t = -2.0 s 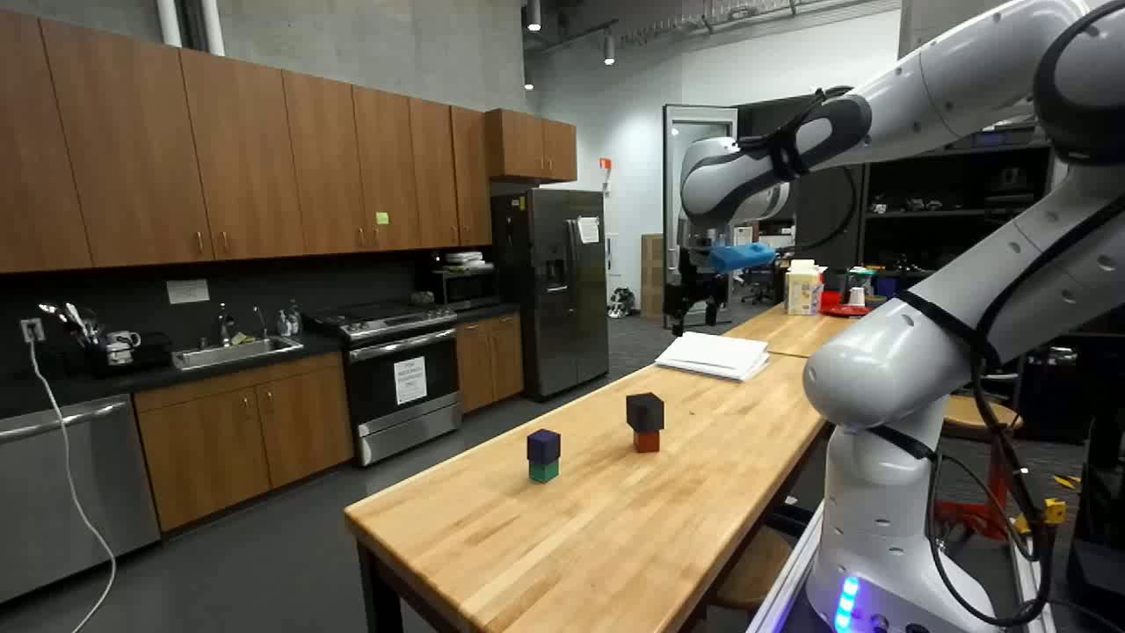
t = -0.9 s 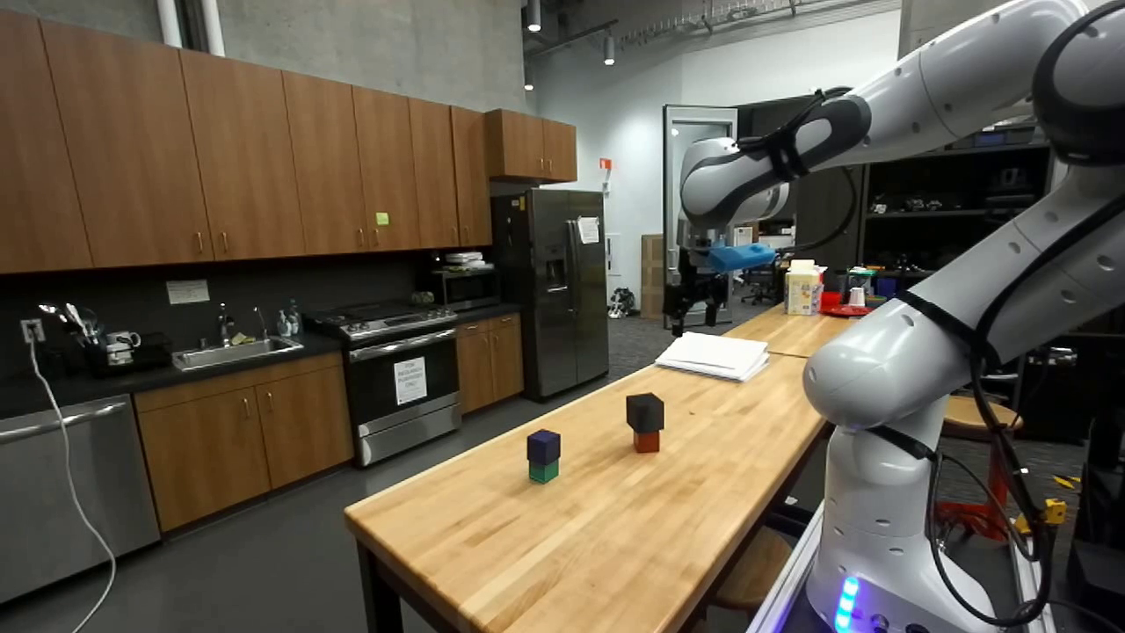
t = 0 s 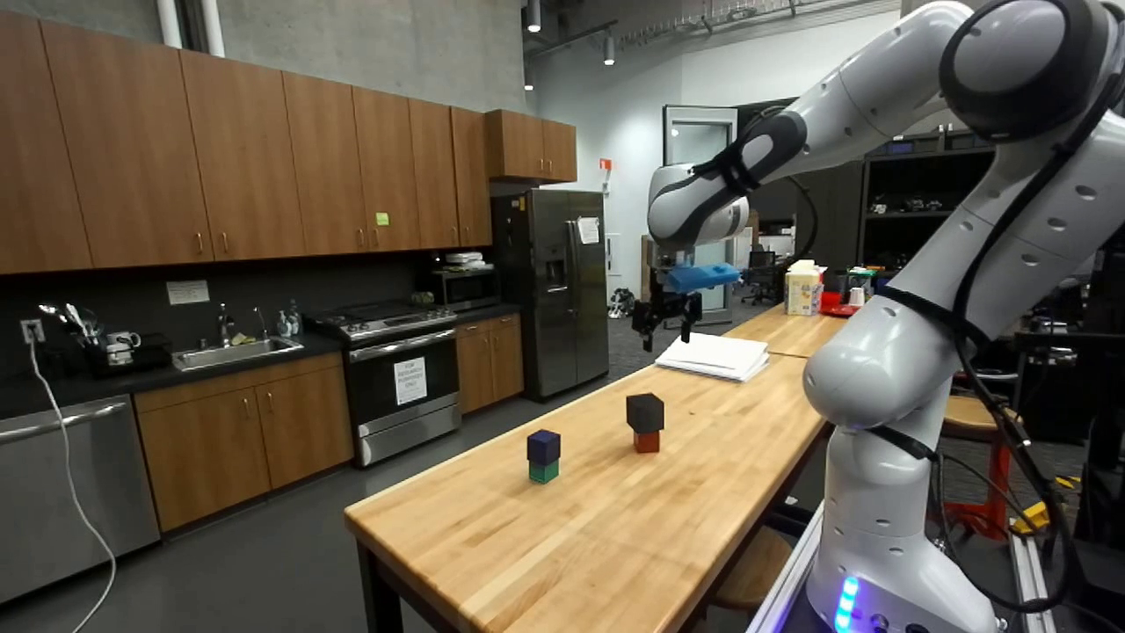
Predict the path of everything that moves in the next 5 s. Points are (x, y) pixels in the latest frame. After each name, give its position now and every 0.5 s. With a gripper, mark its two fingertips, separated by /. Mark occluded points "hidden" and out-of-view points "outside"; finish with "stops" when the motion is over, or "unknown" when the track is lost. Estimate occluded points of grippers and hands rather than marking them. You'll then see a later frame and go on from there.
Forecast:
black cube: (645, 413) (645, 413) (645, 413) (645, 413) (645, 413) (645, 413) (643, 413) (639, 413) (624, 415) (617, 427) (617, 438)
gripper: (684, 343)/(650, 351) (670, 356)/(634, 364) (663, 367)/(628, 373) (667, 378)/(633, 385) (664, 388)/(631, 395) (662, 395)/(629, 402) (656, 400)/(632, 407) (653, 400)/(628, 406) (637, 398)/(612, 405) (627, 415)/(605, 426) (628, 423)/(607, 434)

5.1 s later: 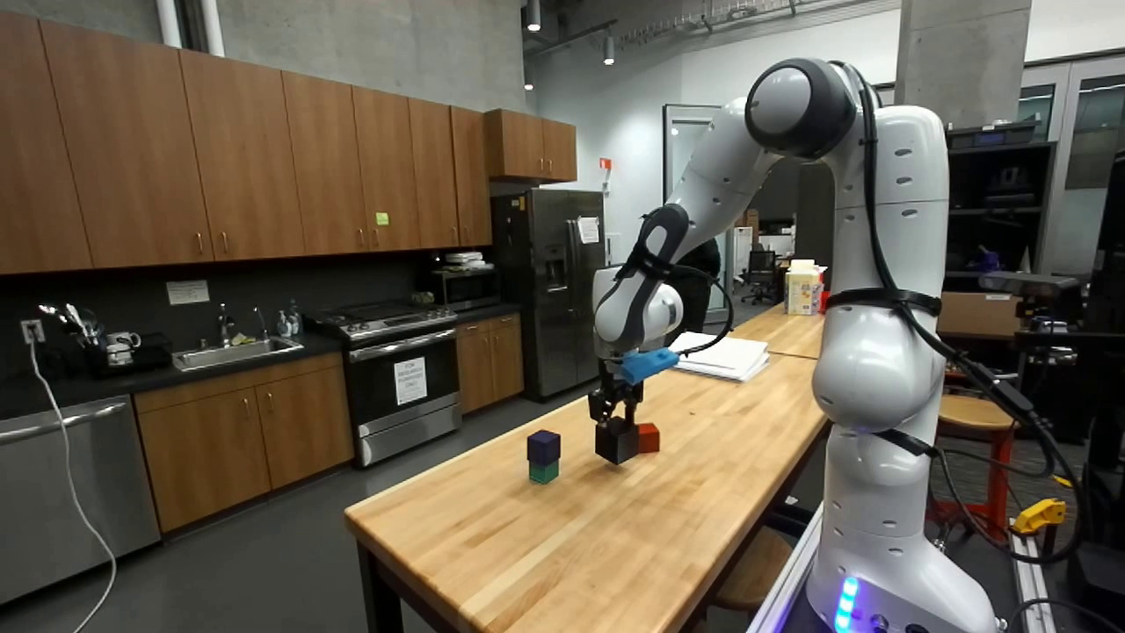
dark blue cube: (543, 447) (543, 447) (543, 447) (543, 447) (543, 447) (543, 447) (543, 447) (544, 447) (544, 447) (548, 433) (561, 413)
gripper: (629, 424)/(607, 435) (628, 419)/(601, 435) (604, 411)/(578, 427) (581, 406)/(555, 422) (569, 409)/(543, 424) (564, 417)/(538, 433) (560, 425)/(534, 440) (558, 431)/(532, 447) (551, 436)/(536, 445) (554, 426)/(539, 434) (568, 403)/(551, 409)

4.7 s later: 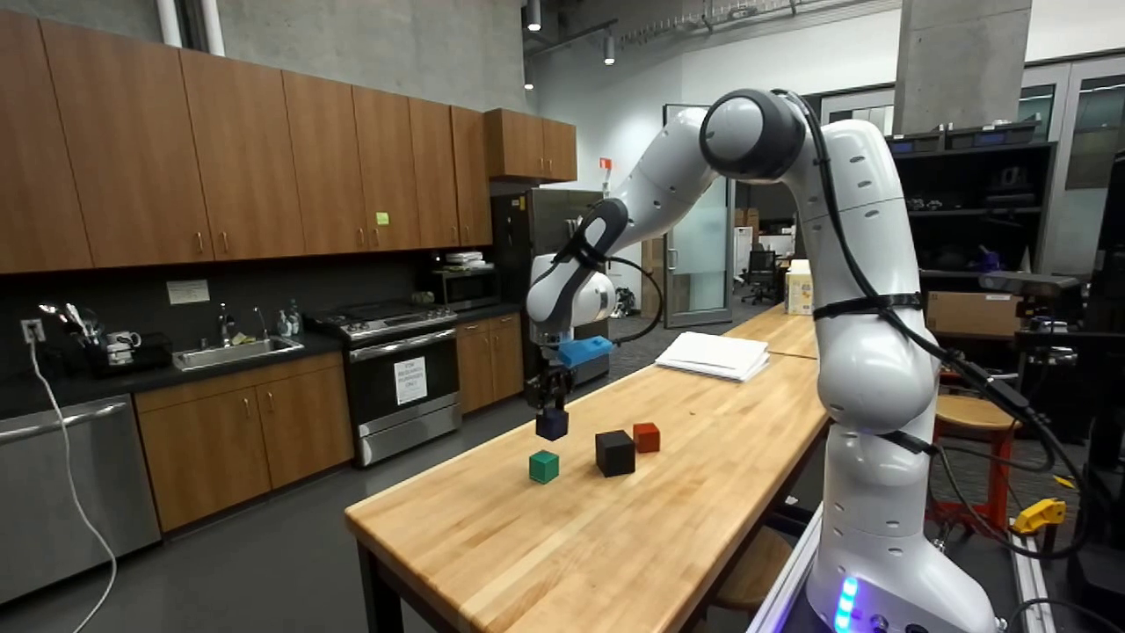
dark blue cube: (552, 424) (568, 404) (588, 408) (607, 413) (617, 417) (620, 421) (619, 424) stops
gripper: (559, 416)/(544, 423) (576, 395)/(558, 400) (596, 395)/(576, 400) (618, 403)/(596, 409) (630, 412)/(608, 417) (631, 414)/(608, 419) (629, 416)/(606, 420) (626, 418)/(604, 422) (627, 422)/(604, 426) (631, 413)/(594, 419) (637, 397)/(600, 402)

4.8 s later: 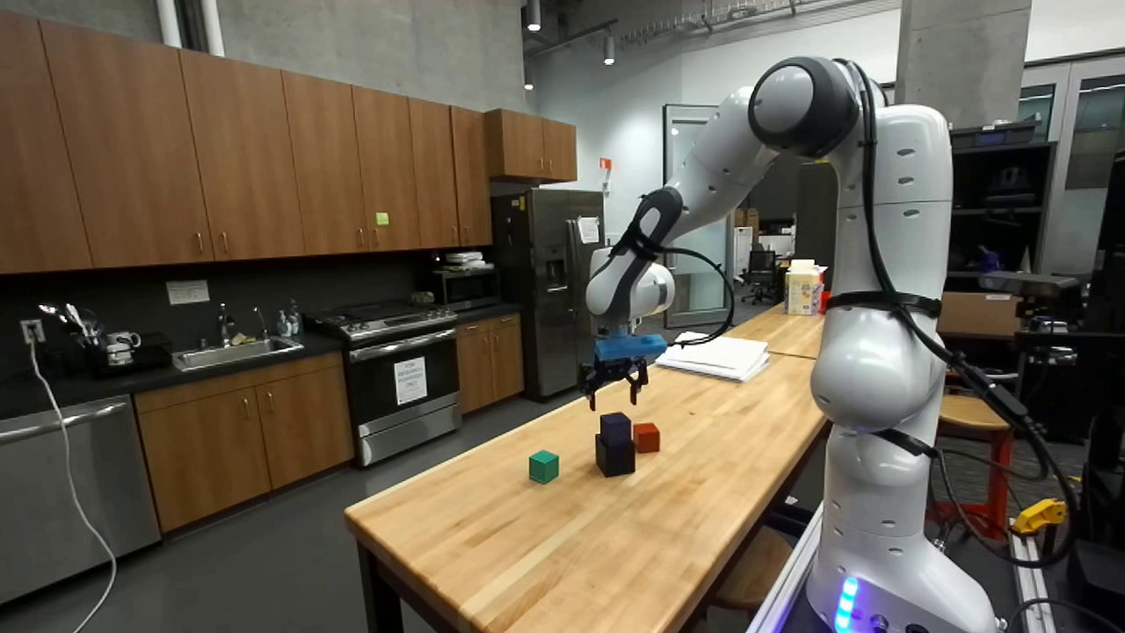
red-orange cube: (645, 438) (645, 438) (645, 438) (645, 438) (645, 438) (645, 438) (645, 438) (645, 437) (643, 429) (637, 410) (629, 386)
gripper: (632, 404)/(595, 410) (649, 389)/(612, 391) (659, 390)/(623, 392) (664, 404)/(627, 407) (667, 415)/(630, 419) (666, 420)/(630, 425) (668, 428)/(633, 434) (662, 433)/(639, 437) (657, 427)/(637, 431) (649, 407)/(628, 410) (643, 381)/(623, 384)

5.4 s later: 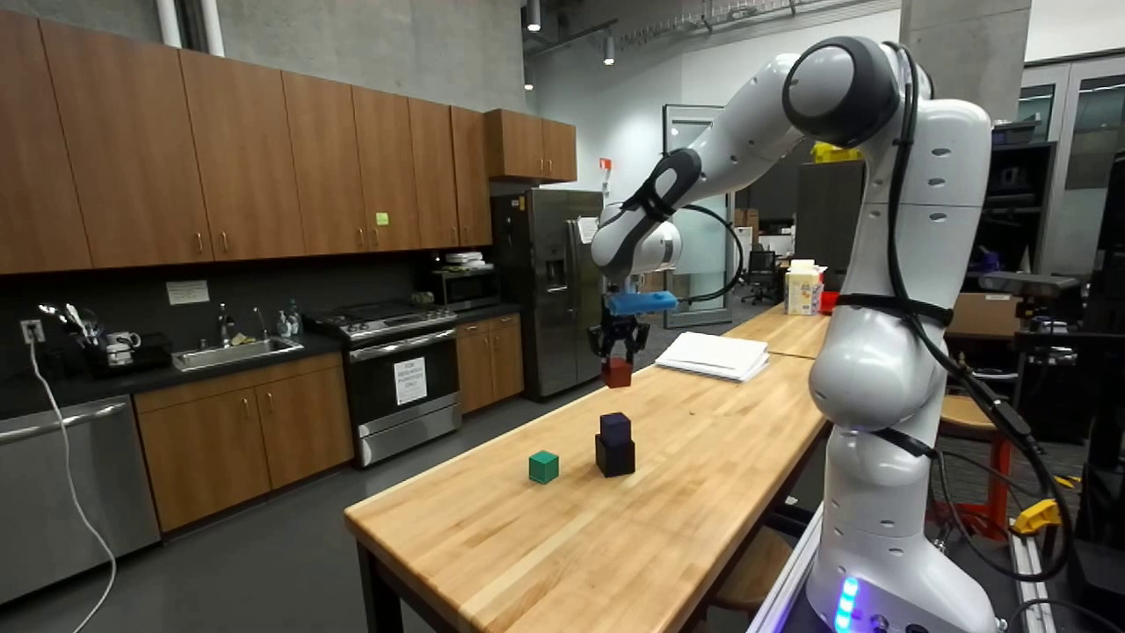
red-orange cube: (617, 373) (609, 381) (614, 395) (619, 403) stops
gripper: (629, 369)/(609, 373) (621, 377)/(599, 381) (629, 393)/(607, 398) (632, 398)/(610, 404) stops

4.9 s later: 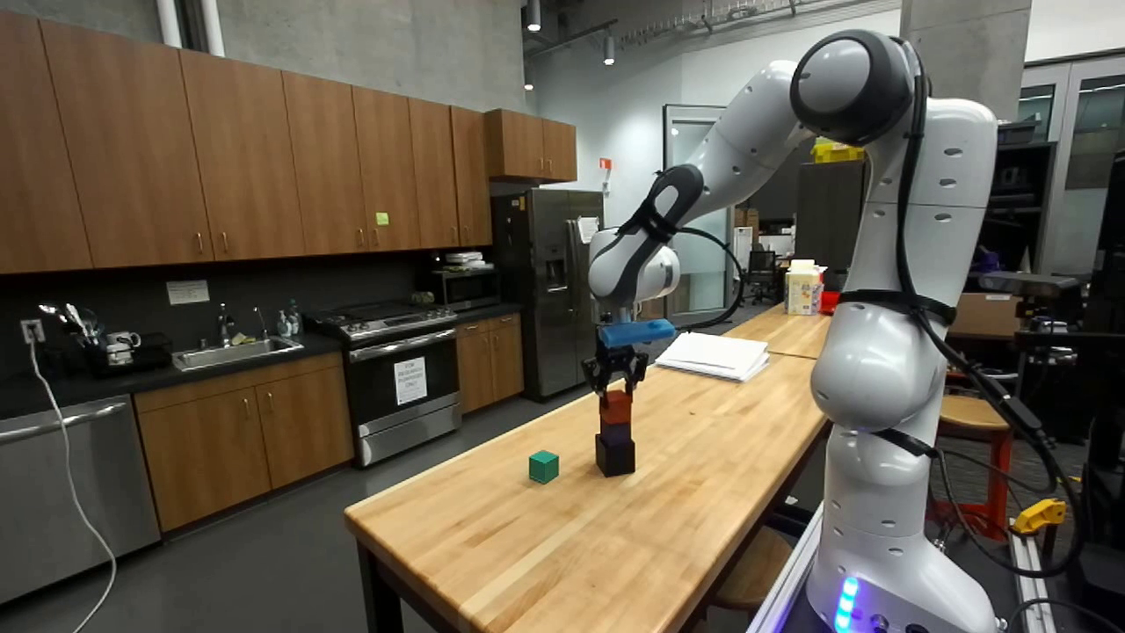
gripper: (628, 402)/(606, 407) (629, 399)/(607, 403) (628, 401)/(606, 405) (627, 402)/(606, 406) (633, 398)/(600, 405) (629, 384)/(592, 392) (612, 376)/(576, 386) (591, 375)/(559, 387) (579, 382)/(551, 396) (570, 394)/(545, 410) (564, 409)/(539, 424)

